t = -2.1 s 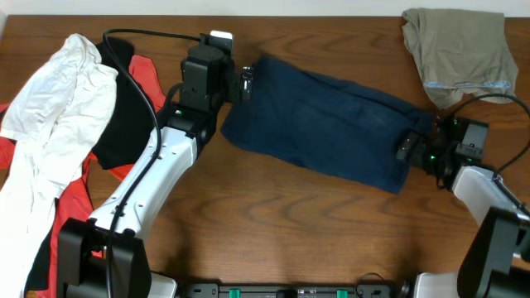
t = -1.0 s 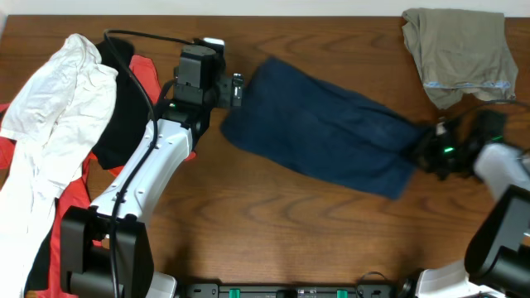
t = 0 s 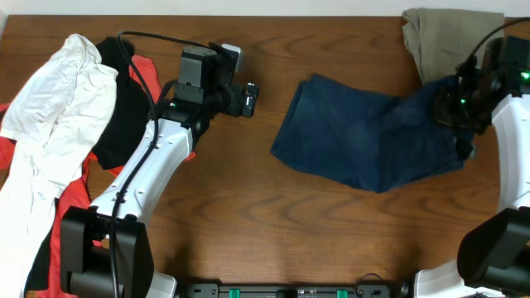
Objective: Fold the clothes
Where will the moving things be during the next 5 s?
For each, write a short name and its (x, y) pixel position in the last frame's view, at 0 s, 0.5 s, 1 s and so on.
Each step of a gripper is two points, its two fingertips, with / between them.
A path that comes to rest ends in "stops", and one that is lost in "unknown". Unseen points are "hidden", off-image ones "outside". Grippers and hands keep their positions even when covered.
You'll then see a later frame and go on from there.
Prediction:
navy blue shorts: (377, 135) (364, 136) (364, 142) (364, 144) (359, 140) (351, 134) (332, 141) (357, 148) (364, 150) (335, 149) (313, 150)
left gripper: (205, 80)/(253, 93) (234, 85)/(278, 107) (238, 87)/(282, 109) (238, 86)/(282, 108) (238, 86)/(282, 109) (238, 87)/(282, 109) (237, 87)/(280, 109) (226, 85)/(271, 105) (219, 84)/(265, 102) (209, 83)/(256, 97) (184, 79)/(233, 87)
right gripper: (438, 113)/(439, 108) (441, 119)/(441, 114) (449, 147)/(452, 142) (448, 160)/(452, 153) (438, 160)/(442, 153) (431, 153)/(433, 147) (414, 151)/(416, 146) (440, 140)/(443, 135) (421, 121)/(422, 115) (359, 113)/(359, 107) (318, 122)/(317, 116)

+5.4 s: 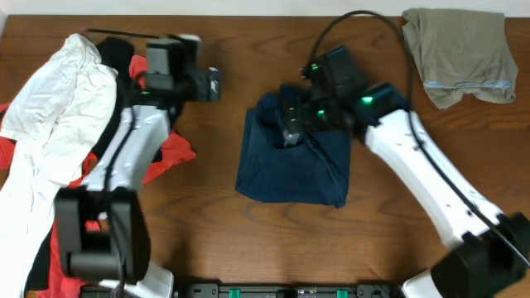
navy blue shorts: (295, 150) (294, 151) (293, 151) (297, 153) (305, 156) (328, 142) (340, 101) (344, 88) (344, 88) (346, 88) (351, 93)
right gripper: (285, 129)/(284, 123) (277, 150)/(276, 144) (270, 170)/(268, 164) (284, 148)/(288, 115) (293, 167)/(291, 136) (319, 154)/(316, 129) (319, 114)/(312, 82) (310, 106)/(300, 69) (306, 116)/(293, 76) (309, 117)/(294, 83) (315, 112)/(304, 93)

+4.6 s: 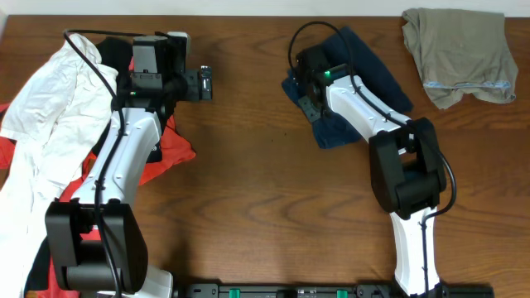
navy blue shorts: (347, 89) (354, 86) (371, 54) (438, 26) (482, 14) (502, 14) (503, 23) (483, 42) (468, 45) (459, 45) (456, 47)
right gripper: (311, 116)/(296, 84) (323, 104)/(314, 87) (366, 64)/(364, 55) (439, 43)/(437, 36) (478, 34)/(477, 27) (486, 31)/(485, 24) (480, 33)/(478, 26) (446, 39)/(445, 33) (418, 39)/(418, 32) (452, 37)/(450, 22) (464, 50)/(465, 28)

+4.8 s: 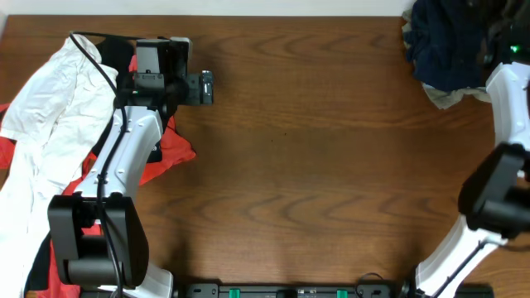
right gripper: (482, 43)/(479, 18) (437, 60)/(445, 42) outside outside outside (528, 147)/(528, 175) (480, 147)/(506, 164) (413, 152)/(470, 153) (399, 161)/(452, 161) (395, 164)/(447, 163) (392, 166)/(443, 166)

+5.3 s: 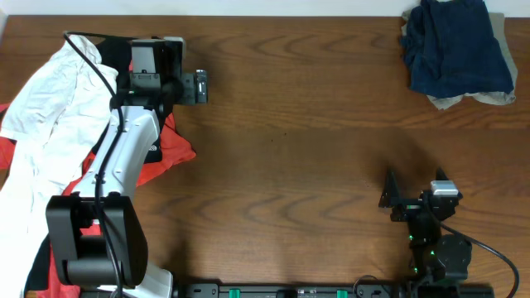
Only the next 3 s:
left gripper: (152, 80)/(202, 79) (146, 107)/(196, 107) (142, 142)/(192, 144) (141, 161)/(189, 162) (138, 166)/(186, 167) stops

